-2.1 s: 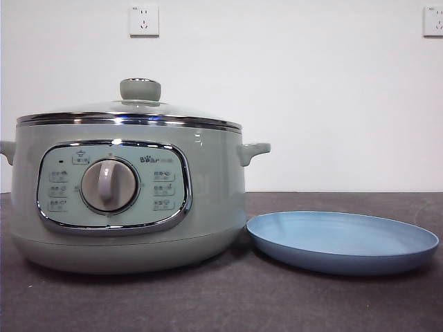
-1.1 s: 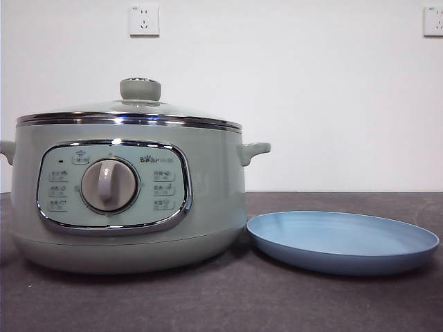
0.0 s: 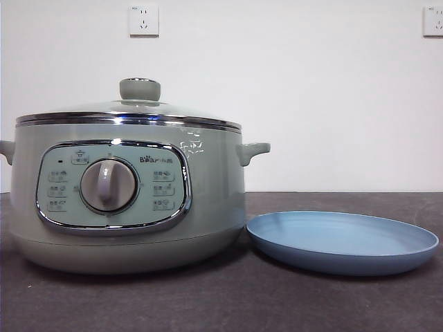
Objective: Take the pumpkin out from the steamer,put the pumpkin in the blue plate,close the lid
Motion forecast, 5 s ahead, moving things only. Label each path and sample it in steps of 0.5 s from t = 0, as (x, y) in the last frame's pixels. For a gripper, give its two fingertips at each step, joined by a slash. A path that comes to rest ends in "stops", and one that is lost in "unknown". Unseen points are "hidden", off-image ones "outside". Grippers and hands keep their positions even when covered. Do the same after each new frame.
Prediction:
glass steamer lid: (129, 109) (129, 109) (129, 109) (129, 109) (129, 109) (129, 109) (129, 109) (129, 109) (122, 27) (93, 0) hidden
left gripper: outside outside outside outside (86, 28)/(125, 0) (122, 89)/(169, 71) (127, 96)/(171, 92) (128, 96)/(162, 95) outside outside outside
right gripper: outside outside outside outside outside outside outside outside (384, 0)/(417, 4) (297, 0)/(339, 21) (192, 21)/(243, 46)

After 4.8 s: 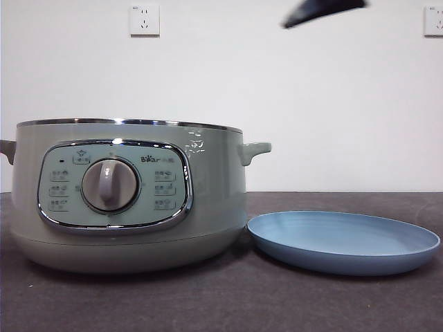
glass steamer lid: hidden hidden hidden hidden hidden hidden hidden hidden (102, 0) (105, 37) (124, 81)
orange pumpkin: hidden hidden hidden hidden (235, 22) (323, 87) (347, 165) (345, 222) stops
left gripper: outside outside outside outside outside outside outside outside outside (101, 15)/(133, 12) (123, 67)/(156, 64)
right gripper: (239, 0)/(284, 26) (137, 48)/(195, 72) (120, 161)/(174, 169) (124, 199)/(181, 201) (199, 21)/(263, 28) (281, 93)/(348, 87) (307, 171)/(370, 165) (305, 232)/(367, 222) (302, 95)/(368, 108) (362, 0)/(400, 14) (373, 0)/(409, 12)

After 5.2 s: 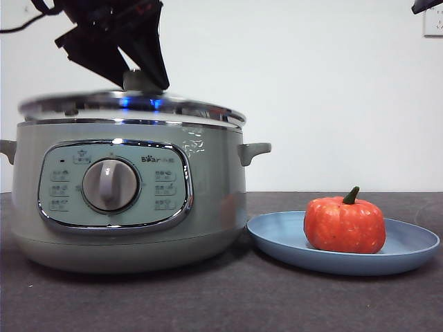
glass steamer lid: (133, 100) (132, 106) (131, 106) (128, 109) stops
left gripper: (133, 90)/(165, 88) (131, 95)/(164, 93) (130, 95)/(162, 94) (127, 96)/(160, 96) (123, 93)/(160, 91) (113, 88)/(160, 81) outside (0, 41)/(8, 28) outside outside outside
right gripper: (377, 0)/(413, 11) (377, 0)/(413, 11) (377, 0)/(413, 11) (377, 0)/(413, 11) (377, 0)/(413, 11) (374, 0)/(410, 9) (366, 0)/(400, 3) outside outside outside outside

